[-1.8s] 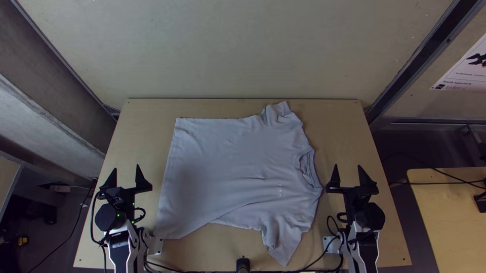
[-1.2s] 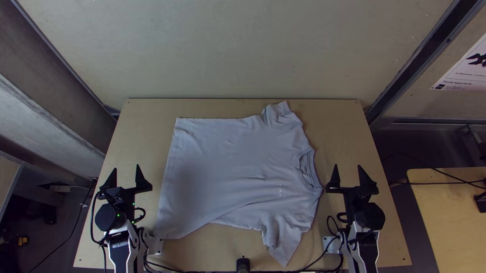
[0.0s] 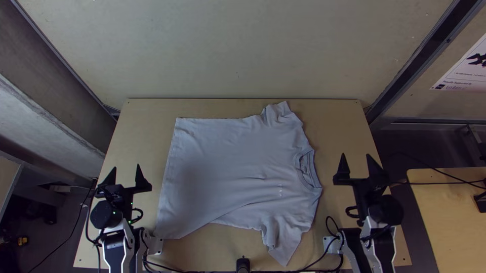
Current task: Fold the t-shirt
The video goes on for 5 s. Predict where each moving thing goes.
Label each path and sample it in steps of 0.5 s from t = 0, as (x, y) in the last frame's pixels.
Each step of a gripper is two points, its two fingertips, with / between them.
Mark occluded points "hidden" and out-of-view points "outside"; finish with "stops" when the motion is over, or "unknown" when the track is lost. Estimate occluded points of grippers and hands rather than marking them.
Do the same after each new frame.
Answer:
robot's left gripper: (115, 168)/(141, 165) (101, 126)/(129, 124) (120, 102)/(144, 99) (145, 108)/(165, 105) (161, 116)/(179, 114) (167, 120)/(185, 120) (167, 118)/(185, 118) (162, 115)/(181, 115) (162, 114)/(180, 113) (162, 114)/(180, 114) (160, 103)/(179, 102)
robot's right gripper: (341, 152)/(367, 153) (347, 119)/(375, 120) (340, 91)/(367, 92) (326, 95)/(348, 98) (314, 96)/(335, 99) (312, 96)/(331, 99) (309, 101)/(328, 104) (297, 114)/(315, 116) (284, 112)/(301, 113) (281, 113)/(298, 114) (284, 107)/(301, 109)

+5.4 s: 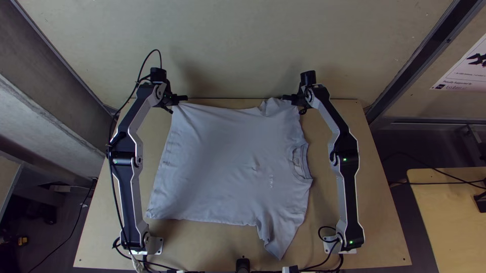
grey t-shirt: (234, 168) (234, 168) (234, 174) (234, 179) (234, 182) stops
robot's left gripper: (163, 102)/(181, 100) (160, 107)/(178, 106) (159, 109)/(177, 107) (153, 118)/(172, 117) (161, 135)/(161, 135) (150, 143)/(169, 142) (144, 140)/(163, 139) (138, 161)/(158, 164) (131, 196)/(151, 205) (141, 211)/(157, 224) (144, 210)/(160, 222)
robot's right gripper: (286, 100)/(303, 102) (290, 103)/(307, 105) (291, 118)/(310, 119) (291, 132)/(311, 133) (292, 152)/(313, 151) (290, 161)/(310, 160) (295, 156)/(316, 156) (298, 167)/(320, 168) (294, 192)/(317, 192) (293, 203)/(316, 202) (295, 218)/(318, 215)

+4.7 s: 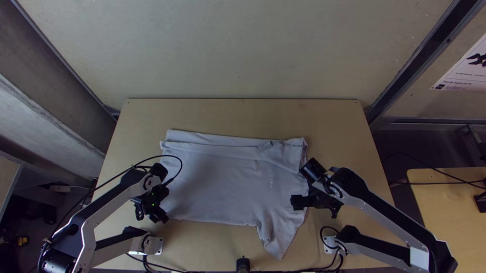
grey t-shirt: (234, 184) (234, 184) (234, 184) (235, 184) (235, 182) (235, 179) (235, 169) (235, 162) (235, 158) stops
robot's left gripper: (143, 211)/(159, 225) (145, 206)/(161, 218) (143, 204)/(160, 215) (141, 204)/(159, 215) (142, 202)/(159, 213) (138, 192)/(157, 200) (139, 173)/(159, 181) (148, 151)/(166, 157) (155, 136)/(173, 142) (155, 136)/(173, 141) (147, 134)/(164, 133)
robot's right gripper: (293, 208)/(316, 206) (294, 222)/(316, 219) (285, 233)/(307, 228) (279, 234)/(300, 230) (277, 226)/(299, 221) (286, 209)/(308, 206) (287, 193)/(309, 191) (288, 169)/(310, 170) (290, 154)/(310, 157) (291, 146)/(310, 149) (297, 135)/(316, 139)

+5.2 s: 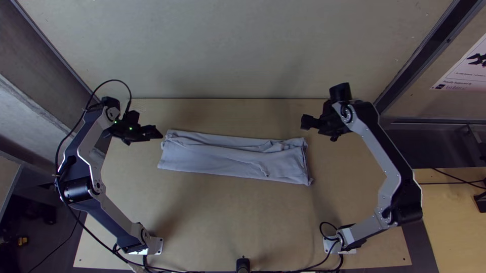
grey t-shirt: (235, 157) (235, 157) (237, 157) (239, 158) (235, 157) (219, 156) (197, 154) (176, 152) (184, 151) (197, 152) (202, 153)
robot's left gripper: (146, 140)/(162, 137) (152, 147)/(163, 142) (162, 149)/(172, 145) (185, 149)/(196, 146) (188, 154)/(203, 153) (154, 153)/(169, 149) (111, 152)/(130, 148) (115, 143)/(136, 142) (150, 137)/(171, 139) (179, 140)/(199, 143) (200, 144)/(220, 147)
robot's right gripper: (299, 127)/(319, 132) (309, 118)/(329, 126) (311, 123)/(331, 130) (310, 124)/(330, 131) (309, 126)/(329, 134) (308, 120)/(328, 128) (308, 117)/(328, 125) (308, 118)/(328, 125) (312, 121)/(332, 129) (315, 123)/(335, 131) (317, 127)/(337, 135)

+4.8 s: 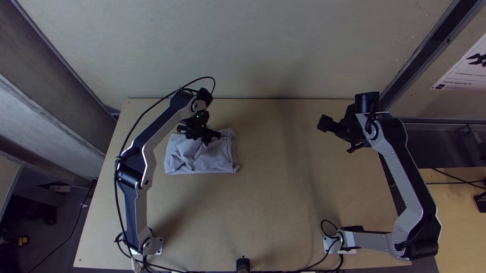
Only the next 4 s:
robot's left gripper: (192, 143)/(212, 147) (221, 150)/(241, 152) (235, 144)/(254, 146) (191, 99)/(210, 99) (129, 88)/(152, 85) (90, 107)/(118, 104) (101, 152)/(129, 149) (122, 169)/(147, 166) (125, 167)/(148, 165)
robot's right gripper: (316, 125)/(336, 133) (316, 131)/(336, 139) (319, 127)/(338, 135) (329, 103)/(351, 109) (356, 79)/(387, 81) (387, 92)/(427, 92) (367, 149)/(403, 147) (335, 161)/(363, 158) (323, 167)/(348, 163)

